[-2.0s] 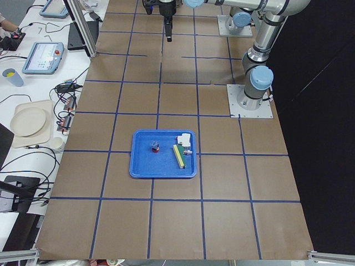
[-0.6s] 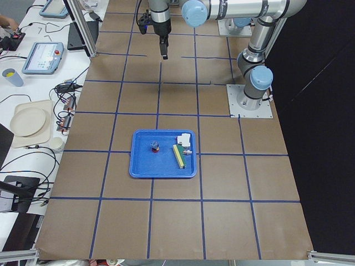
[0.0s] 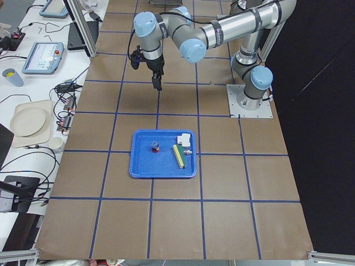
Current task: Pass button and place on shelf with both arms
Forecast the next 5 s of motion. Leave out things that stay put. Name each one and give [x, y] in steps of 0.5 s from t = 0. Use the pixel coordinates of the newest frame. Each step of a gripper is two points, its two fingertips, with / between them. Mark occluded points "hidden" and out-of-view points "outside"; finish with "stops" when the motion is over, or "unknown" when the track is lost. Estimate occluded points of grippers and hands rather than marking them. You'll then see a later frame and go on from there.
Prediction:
red push button: [155, 147] [155, 147] [155, 147] [155, 147] [155, 147] [156, 144] [157, 133] [158, 122] [161, 107] [167, 67] [174, 27]
robot's left gripper: [161, 89]/[162, 75] [151, 106]/[155, 92] [143, 139]/[150, 124] [146, 149]/[153, 134] [150, 149]/[157, 134] [151, 148]/[159, 135] [154, 147]/[159, 139] [157, 147]/[159, 142] [162, 104]/[164, 99] [170, 63]/[171, 57] [172, 35]/[173, 29]

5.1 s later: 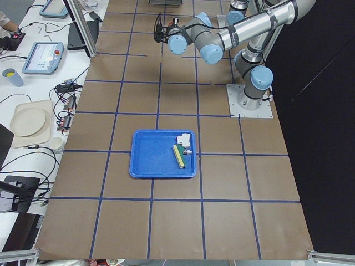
red push button: [175, 22] [179, 10] [182, 3] hidden hidden hidden hidden hidden hidden hidden hidden
robot's left gripper: [173, 32]/[174, 25] [177, 13]/[178, 7] [180, 7]/[181, 1] [180, 7]/[181, 1] [181, 3]/outside stops

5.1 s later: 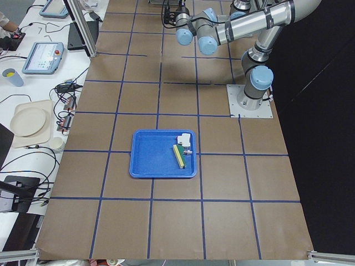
robot's left gripper: [180, 3]/outside [180, 3]/outside [180, 8]/outside [179, 17]/outside [165, 39]/[164, 22] [158, 48]/[157, 34] [165, 44]/[164, 33] [164, 43]/[163, 32] stops

